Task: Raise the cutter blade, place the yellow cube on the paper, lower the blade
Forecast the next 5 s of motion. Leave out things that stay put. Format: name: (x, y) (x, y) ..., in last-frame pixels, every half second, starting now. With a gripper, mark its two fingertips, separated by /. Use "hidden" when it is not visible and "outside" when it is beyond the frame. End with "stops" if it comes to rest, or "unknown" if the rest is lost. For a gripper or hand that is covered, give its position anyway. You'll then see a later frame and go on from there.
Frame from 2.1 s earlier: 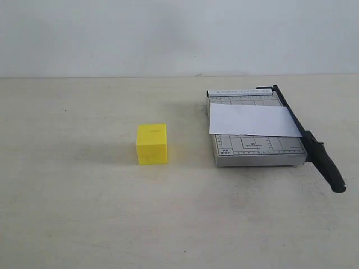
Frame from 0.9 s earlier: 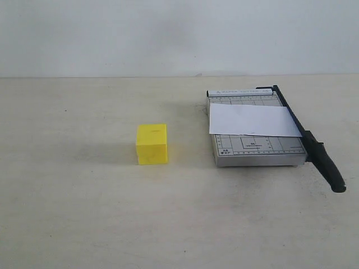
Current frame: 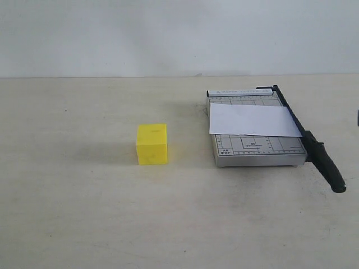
black cutter blade arm: (313, 145) (313, 145) (313, 145) (315, 137) (322, 101) (324, 80) stops
robot's right gripper: outside (321, 150)/outside (315, 163)/(352, 161) (327, 162)/(340, 161) (345, 86)/outside (346, 40)/outside outside outside outside stops

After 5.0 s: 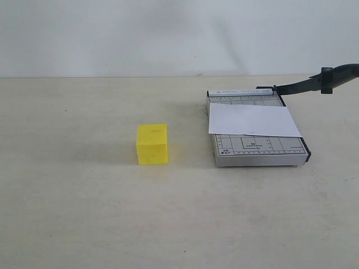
white paper sheet: (253, 120) (253, 120) (253, 120) (253, 120) (253, 120) (253, 120) (254, 120) (265, 121) (273, 121) (272, 120) (269, 119)
robot's left gripper: outside outside (8, 89)/(11, 89) (150, 89)/(151, 90) (206, 99)/(208, 100) (229, 101)/(230, 102) (225, 114)/(226, 115) (243, 119)/(244, 120) (245, 118)/(247, 119) (240, 82)/(242, 83) (179, 66)/(199, 73)

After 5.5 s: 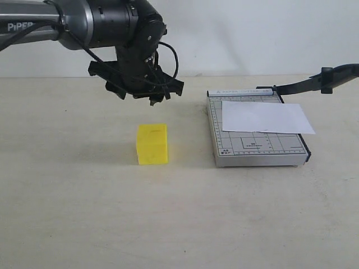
yellow cube: (152, 144) (152, 144) (152, 144) (152, 144) (152, 144) (151, 144) (145, 146) (174, 116) (208, 87) (223, 97) (231, 104)
robot's left gripper: (126, 95)/(154, 102) (120, 96)/(151, 102) (134, 102)/(184, 98) (127, 123)/(175, 125) (128, 130)/(174, 132) (129, 136)/(174, 139) (131, 135)/(162, 139) (161, 110)/(191, 111) (198, 67)/(229, 64) (207, 89)/(237, 87) (222, 94)/(253, 93)

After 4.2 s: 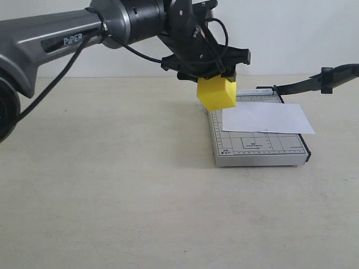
yellow cube: (217, 91) (228, 101) (233, 105) (237, 109) (239, 112) stops
robot's left gripper: (203, 79)/(234, 77) (214, 92)/(245, 91) (222, 95)/(252, 95) (222, 95)/(252, 95) (225, 93)/(255, 91) (201, 52)/(230, 50) (145, 28)/(172, 32) outside outside outside outside

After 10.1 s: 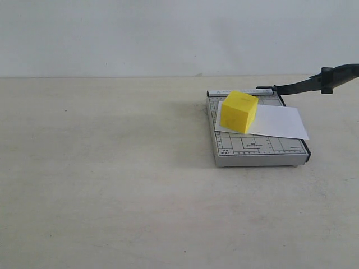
black cutter blade arm: (324, 80) (324, 80) (324, 80) (324, 80) (324, 80) (322, 102) (317, 131) (316, 137) stops
robot's right gripper: outside (355, 15)/outside (356, 28)/outside (357, 59)/outside (358, 59)/outside (355, 98)/outside (341, 155)/(355, 155) (342, 207)/(356, 207) (325, 155)/outside (342, 155)/(357, 153) (342, 156)/(356, 155)

